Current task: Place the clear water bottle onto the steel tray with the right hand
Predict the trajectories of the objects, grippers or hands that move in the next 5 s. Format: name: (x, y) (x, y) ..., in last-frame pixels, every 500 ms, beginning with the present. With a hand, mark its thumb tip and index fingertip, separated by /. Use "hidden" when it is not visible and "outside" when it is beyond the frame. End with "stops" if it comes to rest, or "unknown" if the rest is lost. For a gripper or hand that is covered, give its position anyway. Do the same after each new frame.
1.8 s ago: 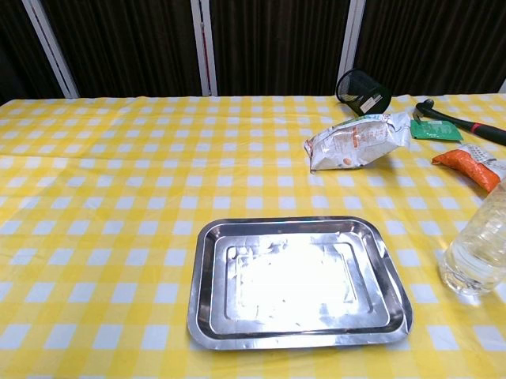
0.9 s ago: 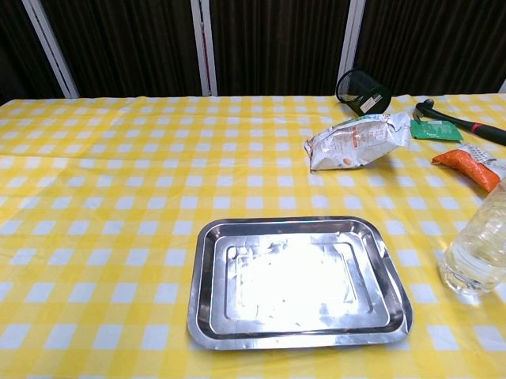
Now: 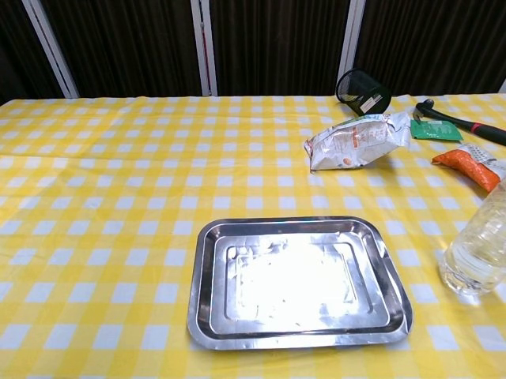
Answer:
clear water bottle: (498, 223) (498, 223) (498, 222) (491, 215) (486, 209) (491, 207) (487, 189) (432, 167) (370, 141) (356, 55) (345, 74)
right robot hand: outside outside (504, 300)/(483, 225) (495, 293)/(457, 220) (462, 260)/(429, 210) (450, 227)/(443, 205) (443, 204)/(444, 192) (378, 193)/(380, 180) (308, 176)/(313, 163) (283, 81)/(293, 67) (277, 104)/(285, 89)

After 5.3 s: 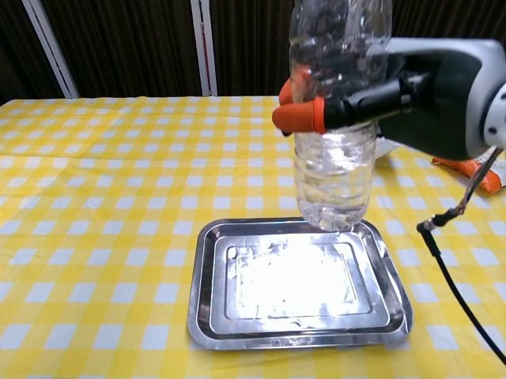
clear water bottle: (338, 85) (362, 103) (377, 9) (379, 38) (345, 89) (422, 96) (504, 130) (341, 83) (372, 68) (445, 77) (443, 98)
right robot hand: (273, 117)/(281, 103) (296, 138)/(303, 126) outside (311, 16)/(318, 6) (274, 123)/(280, 107) (368, 98)/(371, 85) (494, 94)/(491, 81) (285, 92)/(293, 81) (307, 83)/(316, 72) (387, 96)/(390, 83) (386, 126)/(386, 112)

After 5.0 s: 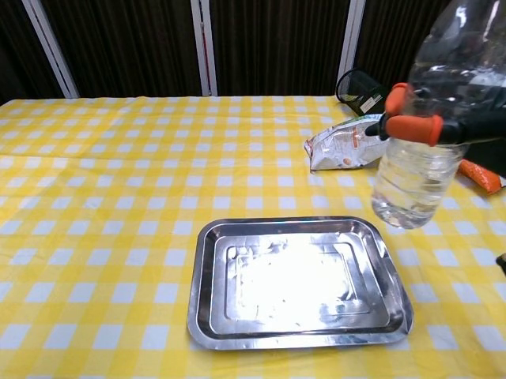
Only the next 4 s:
clear water bottle: (443, 98) (388, 124) (392, 160) (374, 199) (363, 222) (359, 233) (364, 234) (375, 233) (377, 235)
right robot hand: (386, 126)/(386, 112) (327, 157)/(330, 144) (337, 193)/(341, 178) (322, 227)/(325, 211) (312, 251)/(314, 232) (311, 273)/(302, 233) (338, 277)/(309, 210) (428, 281)/(389, 211) (504, 304)/(466, 231)

